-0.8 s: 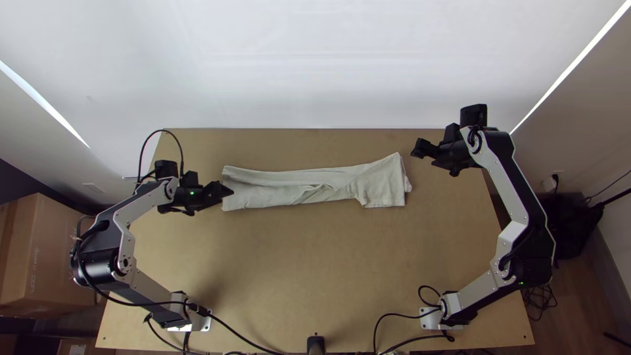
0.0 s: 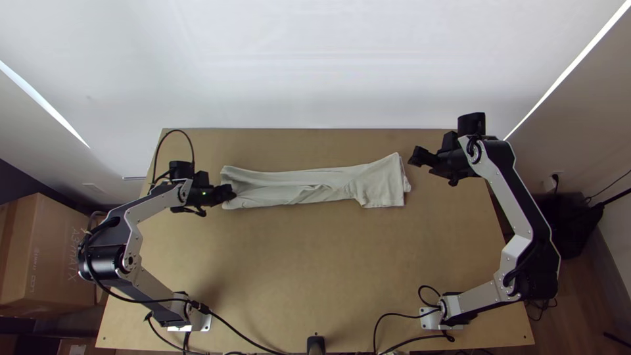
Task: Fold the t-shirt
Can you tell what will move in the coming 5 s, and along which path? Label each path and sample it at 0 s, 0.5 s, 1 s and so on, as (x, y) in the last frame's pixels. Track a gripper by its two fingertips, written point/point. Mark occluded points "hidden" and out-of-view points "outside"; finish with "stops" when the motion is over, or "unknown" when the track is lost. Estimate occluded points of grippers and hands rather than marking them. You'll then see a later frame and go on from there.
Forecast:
light grey t-shirt: (323, 185) (273, 191) (266, 192) (289, 188) (294, 188) (296, 188) (296, 188) (297, 187) stops
robot's left gripper: (229, 202)/(245, 194) (179, 211)/(194, 198) (179, 190)/(196, 181) (249, 173)/(270, 169) (286, 169)/(308, 168) (308, 178)/(330, 180) (325, 168)/(348, 171) (273, 130)/(297, 128) (219, 114)/(245, 109) (191, 112)/(219, 104) (185, 113)/(214, 104)
robot's right gripper: (406, 160)/(429, 170) (406, 163)/(430, 173) (403, 165)/(427, 174) (408, 170)/(431, 179) (409, 177)/(432, 187) (410, 181)/(434, 192) (388, 190)/(411, 198) (346, 165)/(364, 171) (322, 169)/(340, 173) (318, 173)/(336, 177) (312, 186)/(331, 189)

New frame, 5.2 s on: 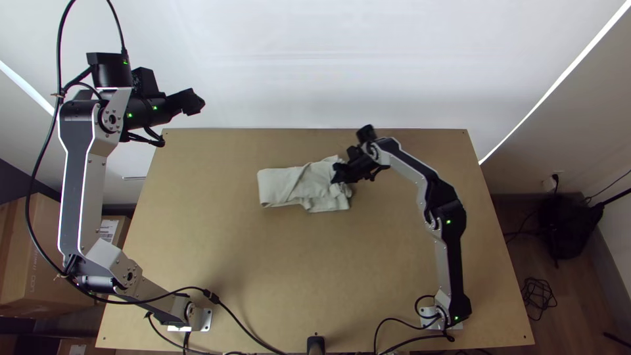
light grey t-shirt: (306, 184) (385, 155) (433, 158) (437, 160) stops
robot's left gripper: (185, 112)/(213, 104) (185, 112)/(213, 104) (185, 112)/(214, 104) (186, 110)/(215, 103) (176, 109)/(205, 100) (166, 107)/(196, 98) (150, 120)/(182, 114) (107, 165)/(145, 157) (129, 203)/(165, 197) (154, 216)/(186, 211) (152, 219)/(183, 212)
robot's right gripper: (325, 179)/(342, 183) (402, 148)/(416, 160) (452, 153)/(464, 170) (486, 147)/(504, 164) (457, 131)/(471, 149) (465, 147)/(481, 163) (505, 116)/(534, 129) (523, 147)/(559, 162) (502, 200)/(537, 213) (471, 217)/(495, 232) (470, 217)/(490, 233)

